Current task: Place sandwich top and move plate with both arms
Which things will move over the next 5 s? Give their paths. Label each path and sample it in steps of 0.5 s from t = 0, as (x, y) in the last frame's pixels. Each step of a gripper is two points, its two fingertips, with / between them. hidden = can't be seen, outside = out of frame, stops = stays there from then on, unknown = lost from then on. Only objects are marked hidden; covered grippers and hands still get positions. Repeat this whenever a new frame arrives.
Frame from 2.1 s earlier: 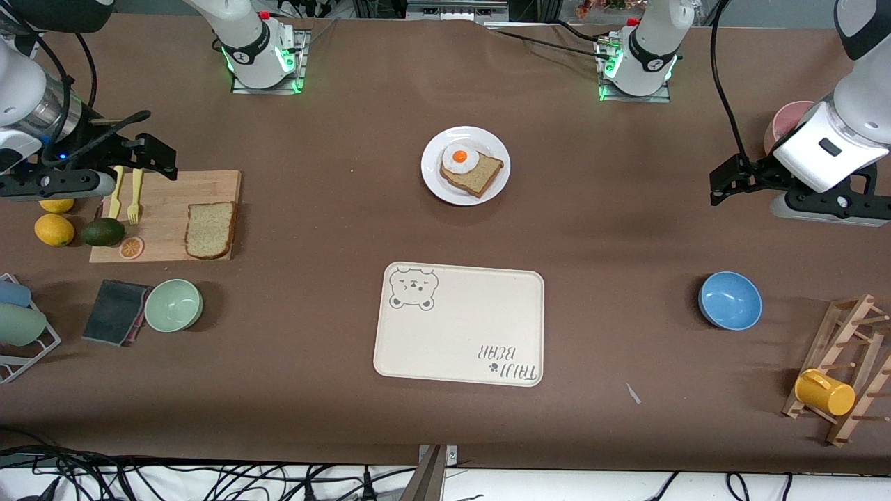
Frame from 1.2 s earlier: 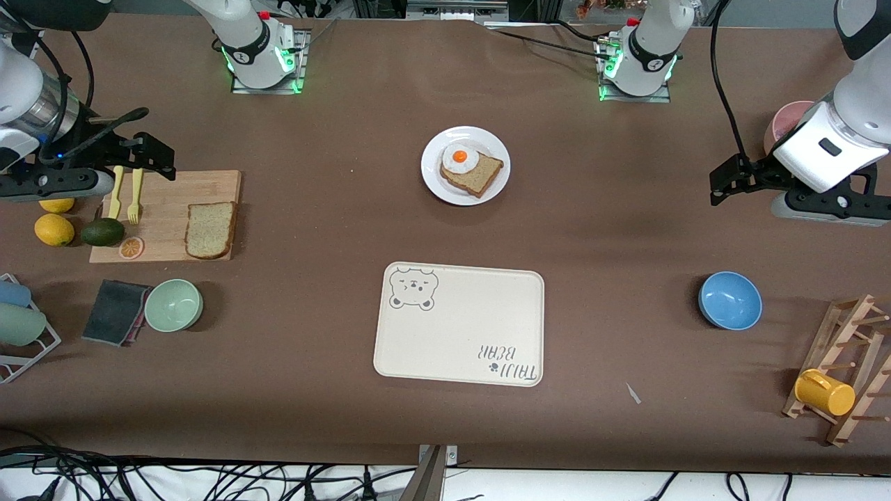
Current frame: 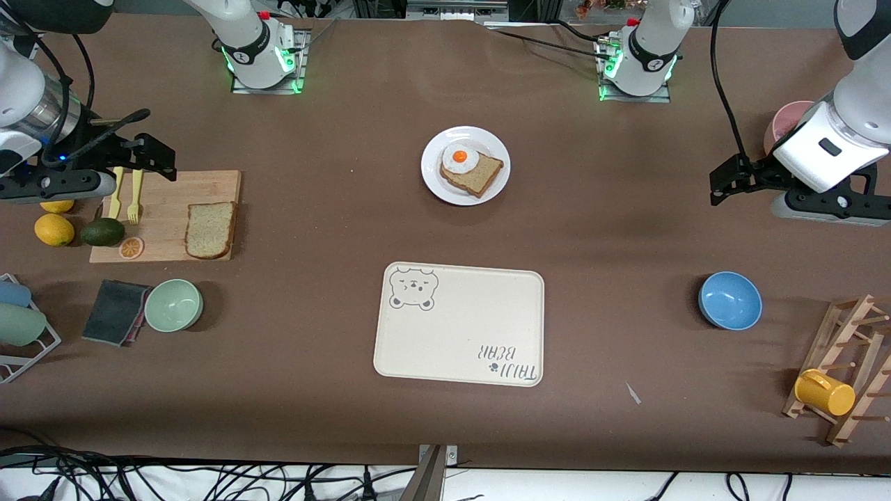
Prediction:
robot's right gripper: (118, 181)/(172, 176) (120, 183)/(174, 178) (144, 207)/(194, 202) (159, 221)/(207, 217) (185, 222)/(222, 221) (217, 220)/(233, 219) (219, 216)/(234, 215) (219, 223)/(233, 222) (220, 228)/(234, 226) stops

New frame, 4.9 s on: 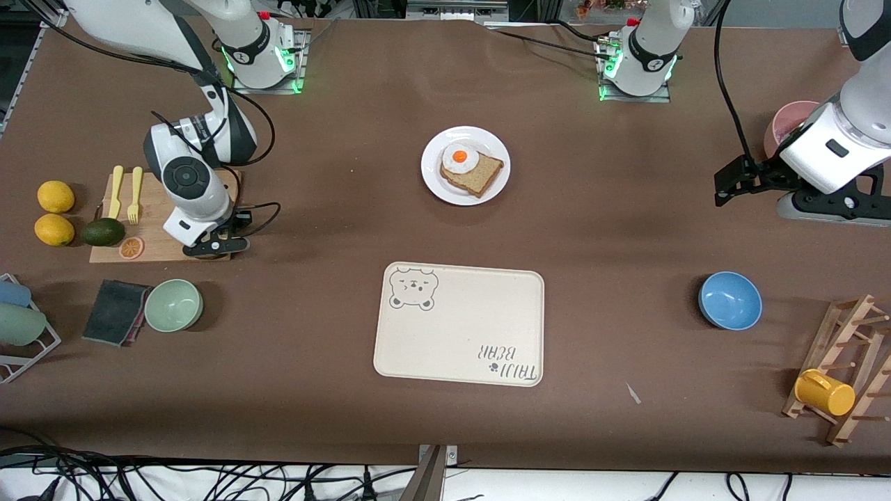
plain bread slice: (210, 230) (210, 230) (208, 231) (243, 221) (337, 195) (421, 167) (454, 152) (455, 156) (455, 167) stops
robot's left gripper: (718, 201)/(776, 206) (718, 201)/(776, 206) (718, 201)/(776, 206) (719, 201)/(776, 206) (721, 201)/(778, 206) (721, 201)/(778, 206) (721, 201)/(778, 206) (721, 201)/(778, 206) (721, 201)/(778, 206) (720, 201)/(777, 206) (694, 195)/(749, 202)
robot's right gripper: (220, 231)/(233, 230) (225, 230)/(227, 230) (220, 231)/(222, 230) (257, 213)/(260, 213) (357, 189)/(359, 190) (439, 164)/(441, 164) (473, 142)/(476, 143) (473, 154)/(476, 154) (463, 165)/(473, 168) (444, 171)/(479, 182) (358, 195)/(402, 203)

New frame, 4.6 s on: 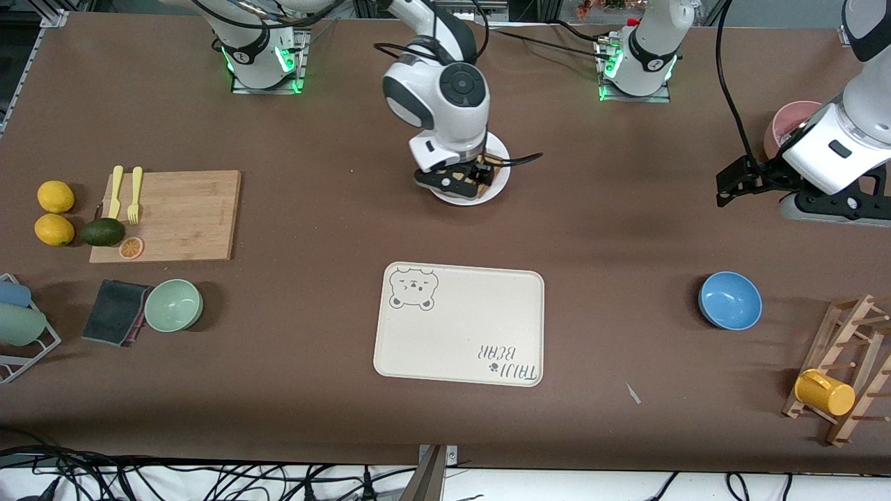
robot's left gripper: (720, 201)/(777, 206) (685, 194)/(738, 203) (628, 190)/(672, 203) (570, 200)/(603, 217) (528, 200)/(551, 216) (509, 190)/(526, 206) (503, 188)/(517, 205) (509, 189)/(520, 205) (511, 191)/(522, 206) stops
robot's right gripper: (437, 174)/(474, 185) (338, 197)/(383, 205) (255, 194)/(304, 198) (156, 188)/(210, 186) (101, 178)/(157, 177) (104, 176)/(159, 174) (107, 176)/(161, 174) (107, 180)/(161, 177) (109, 181)/(163, 178) (110, 182)/(164, 179) (116, 185)/(170, 181)

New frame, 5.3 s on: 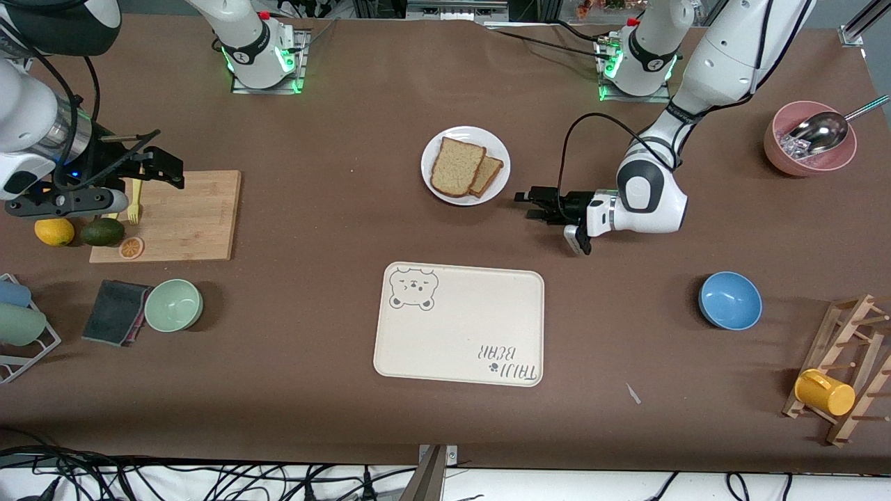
plain bread slice: (457, 167) (457, 167) (457, 167) (457, 167) (457, 167) (457, 167) (458, 171) (454, 187) (452, 218) (460, 262) (469, 309)
white round plate: (465, 166) (465, 166) (465, 166) (465, 166) (465, 166) (465, 166) (466, 169) (462, 183) (460, 212) (468, 254) (477, 299)
browned bread slice: (472, 171) (472, 171) (472, 171) (472, 171) (472, 171) (472, 171) (473, 174) (470, 189) (469, 217) (478, 258) (486, 303)
robot's left gripper: (515, 198)/(526, 213) (509, 194)/(519, 209) (491, 179)/(501, 196) (490, 181)/(496, 192) (492, 187)/(493, 190) (493, 188)/(494, 189) (494, 190)/(494, 191) (494, 202)/(494, 203) (491, 229)/(492, 230) (509, 271)/(510, 272) (519, 311)/(520, 312)

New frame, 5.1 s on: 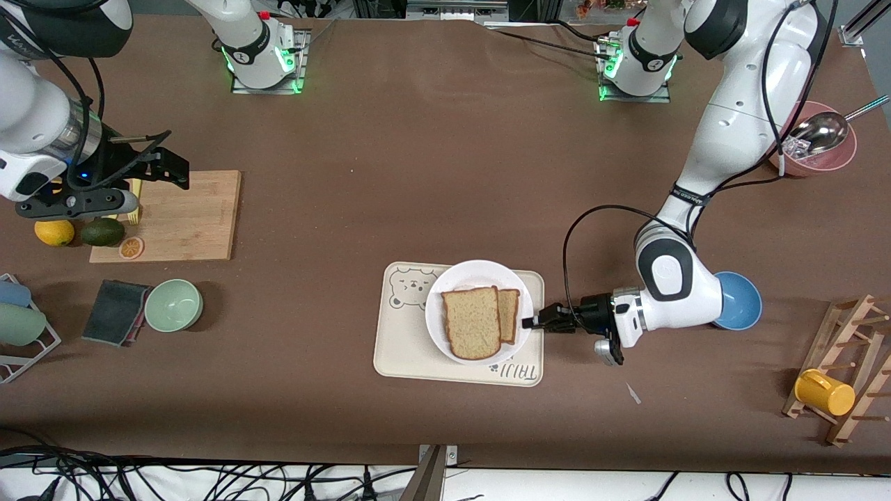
robot's left gripper: (523, 324)/(523, 325) (512, 328)/(513, 329) (507, 326)/(508, 326) (506, 327)/(511, 330) (505, 327)/(514, 332) (527, 332)/(538, 339) (573, 311)/(594, 327) (621, 283)/(656, 299) (671, 248)/(720, 262) (688, 191)/(744, 203) (728, 187)/(786, 193)

